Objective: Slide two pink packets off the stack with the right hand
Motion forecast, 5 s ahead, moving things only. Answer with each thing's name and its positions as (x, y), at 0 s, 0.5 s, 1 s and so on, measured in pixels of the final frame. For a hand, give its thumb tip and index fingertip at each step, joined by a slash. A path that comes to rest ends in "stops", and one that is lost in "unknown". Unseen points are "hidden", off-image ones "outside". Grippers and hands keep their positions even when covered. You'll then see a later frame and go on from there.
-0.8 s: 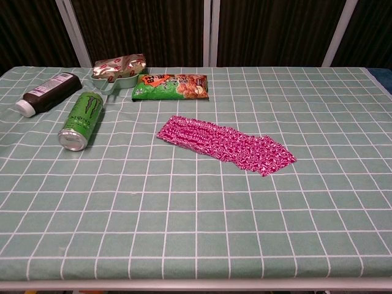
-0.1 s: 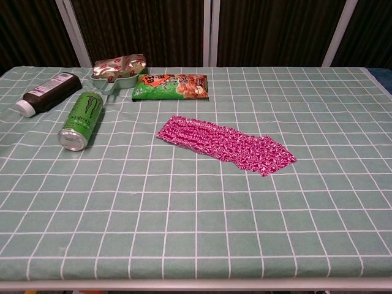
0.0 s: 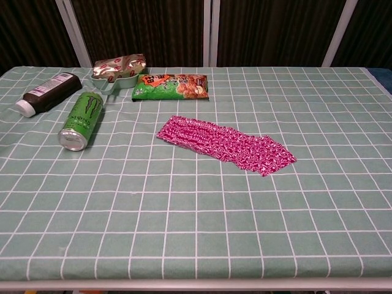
pink patterned packet: (273, 160) (273, 160) (273, 160) (273, 160) (273, 160) (273, 160) (285, 157) (305, 157) (331, 158) stops
pink patterned packet: (262, 151) (262, 151) (262, 151) (262, 151) (262, 151) (262, 151) (269, 150) stops
right robot hand: outside outside (374, 127)/(329, 104) (327, 160)/(289, 143) (291, 159)/(260, 146) (295, 163)/(267, 154) (310, 166)/(281, 151) (331, 167)/(301, 152) (360, 168)/(328, 153) (366, 153)/(332, 138) (321, 151)/(291, 137)

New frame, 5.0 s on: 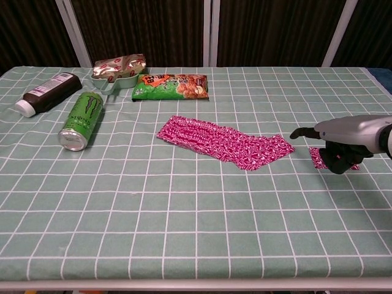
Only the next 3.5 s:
pink patterned packet: (271, 149) (271, 149) (273, 156) (269, 171) (262, 190) (258, 200) (256, 206) (256, 206)
right robot hand: (321, 151)/(291, 137) (309, 157)/(282, 146) (313, 166)/(283, 152) (314, 183)/(280, 167) (312, 205)/(274, 188) (326, 147)/(284, 126) (340, 85)/(295, 61) outside

